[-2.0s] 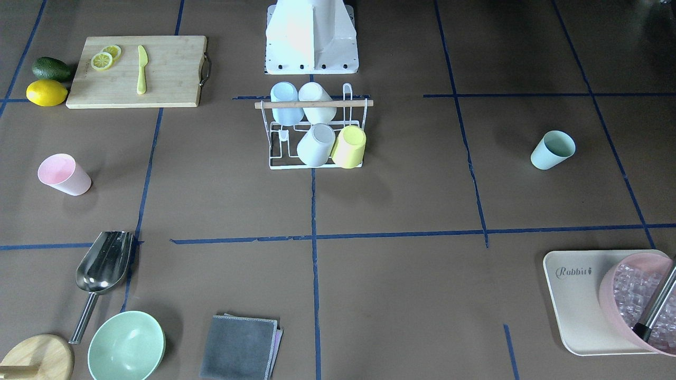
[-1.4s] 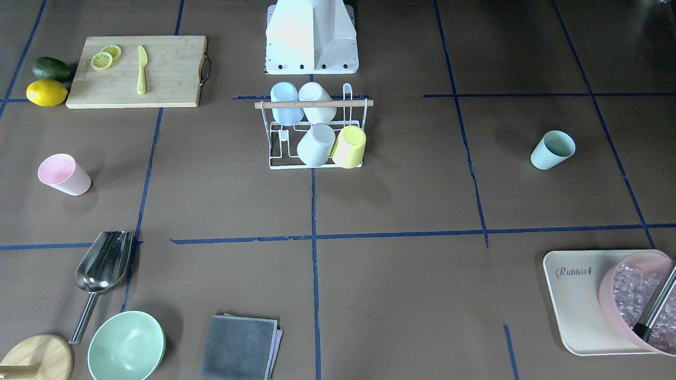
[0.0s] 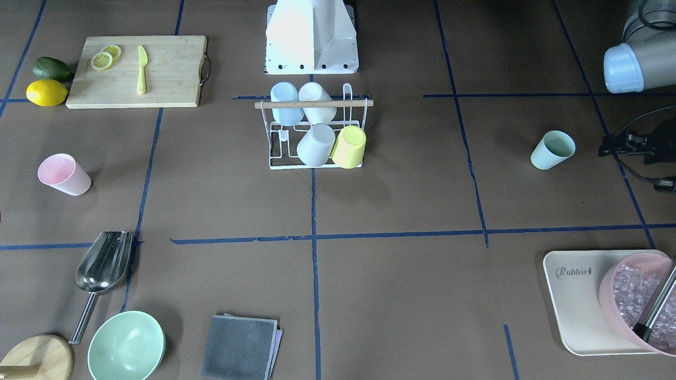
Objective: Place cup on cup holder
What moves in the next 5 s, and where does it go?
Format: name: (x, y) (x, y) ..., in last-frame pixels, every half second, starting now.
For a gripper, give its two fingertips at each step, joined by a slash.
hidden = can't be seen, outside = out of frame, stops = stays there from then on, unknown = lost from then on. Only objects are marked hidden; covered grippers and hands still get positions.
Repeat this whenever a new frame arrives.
robot's left gripper: (642, 160)/(600, 153) (603, 173)/(565, 166) (583, 171)/(547, 164) (573, 170)/(538, 165) (573, 165)/(538, 162) (565, 160)/(530, 157) (561, 153)/(527, 152) (559, 150)/(528, 150) (553, 144)/(528, 144) (555, 145)/(530, 143) (564, 174)/(538, 165)
robot's right gripper: outside (32, 210)/outside (55, 200)/(14, 201) (67, 195)/(27, 197) (81, 190)/(43, 192) (85, 185)/(48, 188) (91, 181)/(54, 184) (90, 178)/(54, 181) (89, 177)/(61, 179) (87, 177)/(60, 179) (87, 187)/(57, 192)

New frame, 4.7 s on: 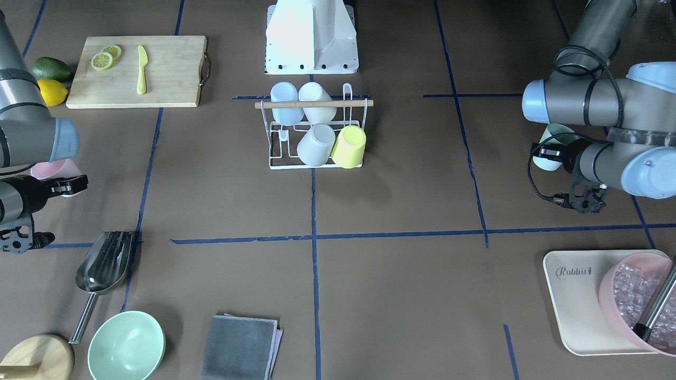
pink cup: (58, 176) (72, 182) (87, 188) (102, 208) (110, 219) (117, 230) (152, 212) (190, 191) (228, 169) (260, 139) (283, 137)
mint green cup: (552, 147) (547, 168) (542, 189) (534, 181) (488, 143) (435, 101) (403, 77) (373, 56) (344, 37) (339, 53) (342, 64)
robot's left gripper: (560, 153)/(534, 149) (561, 186)/(535, 174) (547, 202)/(521, 182) (536, 204)/(512, 179) (511, 173)/(488, 146) (434, 124)/(417, 97) (370, 83)/(356, 60) (344, 49)/(332, 27) (340, 52)/(329, 30) (336, 65)/(323, 44) (339, 77)/(326, 57)
robot's right gripper: (86, 180)/(58, 183) (91, 189)/(60, 195) (112, 191)/(82, 206) (127, 200)/(98, 221) (132, 216)/(104, 242) (143, 224)/(117, 255) (161, 225)/(132, 258) (211, 199)/(184, 233) (259, 160)/(233, 198) (288, 126)/(267, 164) (306, 128)/(289, 162)

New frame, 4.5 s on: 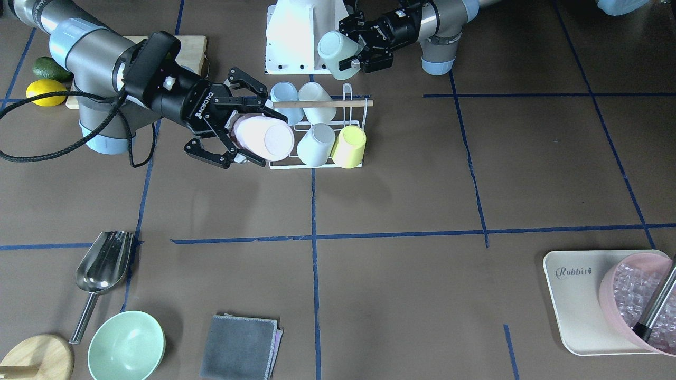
pink cup: (263, 136) (284, 137) (288, 134) (289, 131) (289, 128) (287, 130) (284, 135) (280, 140) stops
mint green cup: (339, 54) (342, 65) (344, 75) (346, 84) (348, 94) stops
robot's left gripper: (336, 66)/(323, 46) (340, 78)/(326, 58) (346, 90)/(331, 71) (347, 93)/(332, 75) (356, 95)/(335, 68) (361, 88)/(339, 60) (373, 94)/(344, 67) (401, 115)/(366, 90) (474, 151)/(433, 126) (523, 158)/(482, 137) (591, 154)/(544, 144)
robot's right gripper: (289, 125)/(268, 163) (308, 128)/(291, 161) (323, 123)/(310, 150) (321, 114)/(310, 140) (310, 117)/(299, 143) (304, 120)/(295, 145) (309, 114)/(299, 143) (305, 112)/(292, 147) (291, 145)/(274, 186) (277, 197)/(249, 240) (242, 236)/(202, 274)

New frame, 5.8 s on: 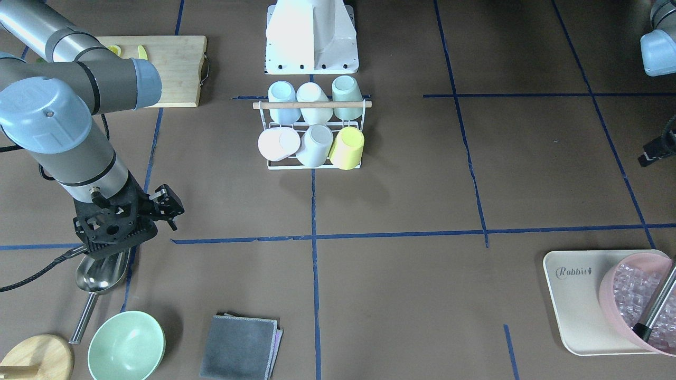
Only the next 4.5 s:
robot's left gripper: outside/(642, 163) outside outside outside/(675, 134) outside outside stops
robot's right gripper: (174, 229)/(125, 249) (111, 220)/(58, 237) outside outside outside outside stops

